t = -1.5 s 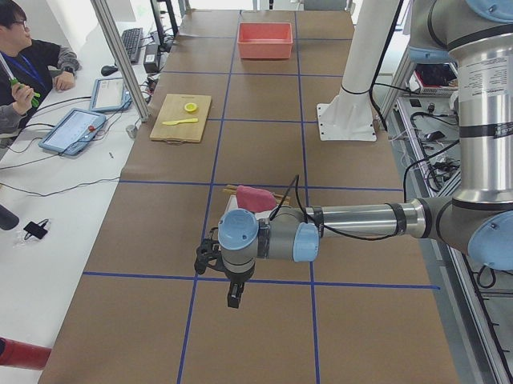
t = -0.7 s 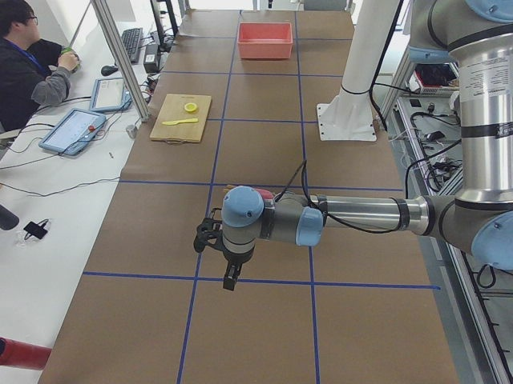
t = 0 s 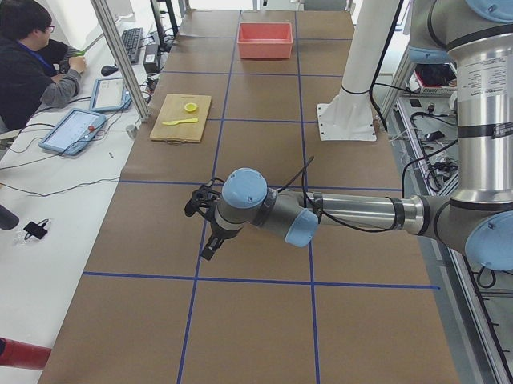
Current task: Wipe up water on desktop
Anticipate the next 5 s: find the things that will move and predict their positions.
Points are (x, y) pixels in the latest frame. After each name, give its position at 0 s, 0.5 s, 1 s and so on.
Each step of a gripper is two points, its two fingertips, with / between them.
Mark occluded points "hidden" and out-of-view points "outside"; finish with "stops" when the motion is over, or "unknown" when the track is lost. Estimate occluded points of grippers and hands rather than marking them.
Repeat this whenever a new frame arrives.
pink cloth: hidden hidden hidden (255, 200) (254, 200) (253, 201) (235, 172) (224, 145) (229, 125) (234, 104) (239, 89)
robot's left gripper: (209, 253)/(225, 229) (224, 227)/(235, 203) (239, 212)/(246, 192) (247, 204)/(251, 189) (250, 200)/(252, 193) (251, 195)/(251, 195) (241, 173)/(241, 173) (221, 131)/(221, 131) (219, 98)/(219, 98) (232, 84)/(232, 84) (245, 79)/(245, 79)
robot's right gripper: (264, 9)/(262, 3) (259, 14)/(259, 9) (257, 28)/(259, 21) (257, 31)/(259, 24) (257, 31)/(259, 24) (257, 31)/(258, 24) (248, 34)/(248, 28) (244, 61)/(241, 54) (258, 85)/(252, 76) (261, 94)/(255, 86) (259, 94)/(255, 88)

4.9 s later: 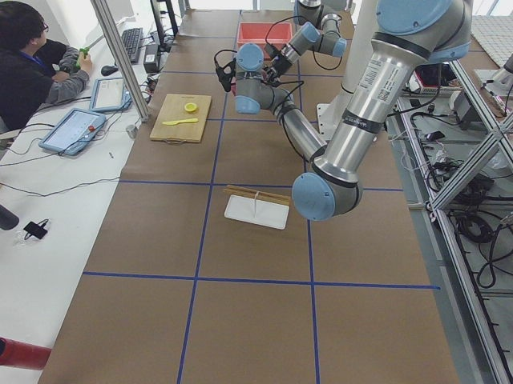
pink cloth: (238, 88) (241, 90) (244, 92) (246, 94) hidden hidden hidden (243, 74) (245, 76) (249, 78) (253, 78)
robot's left gripper: (242, 79)/(242, 79) (249, 78)/(249, 78) (249, 80)/(249, 80) (249, 82)/(249, 82) (249, 85)/(247, 80) (235, 115)/(231, 93) (221, 169)/(224, 145) (206, 225)/(217, 200) (209, 243)/(221, 218) (211, 246)/(224, 221) (213, 248)/(225, 223)
robot's right gripper: (259, 95)/(255, 88) (259, 94)/(254, 88) (261, 95)/(256, 87) (259, 93)/(257, 90) (258, 90)/(258, 89) (254, 82)/(253, 82) (243, 75)/(243, 75) (244, 66)/(244, 66) (254, 61)/(254, 61) (249, 79)/(249, 78) (247, 100)/(247, 100)

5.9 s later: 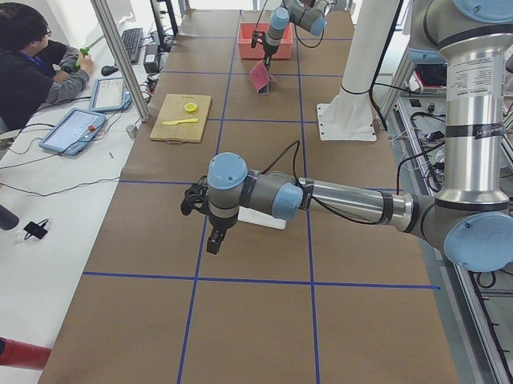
pink cloth: (261, 78) (265, 65) (259, 61) (252, 57) (247, 51) (254, 19) (270, 11) (272, 18) (272, 28) (271, 37) (271, 39)
robot's left gripper: (215, 250)/(227, 225) (215, 249)/(227, 224) (215, 249)/(226, 224) (216, 250)/(227, 225) (217, 252)/(227, 227) (218, 256)/(227, 230) (218, 256)/(226, 230) (218, 257)/(227, 231) (222, 261)/(230, 235) (223, 262)/(231, 235) (226, 270)/(233, 243)
robot's right gripper: (265, 66)/(265, 66) (269, 54)/(269, 54) (264, 81)/(264, 80) (256, 79)/(256, 79) (249, 39)/(249, 39) (256, 10)/(256, 10) (273, 0)/outside (275, 2)/outside (271, 4)/outside stops

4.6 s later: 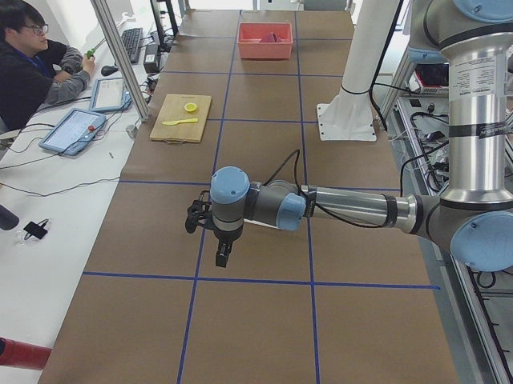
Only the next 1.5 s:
robot's left gripper: (223, 263)/(231, 236) (227, 272)/(233, 244) (231, 274)/(236, 247) (232, 275)/(237, 247)

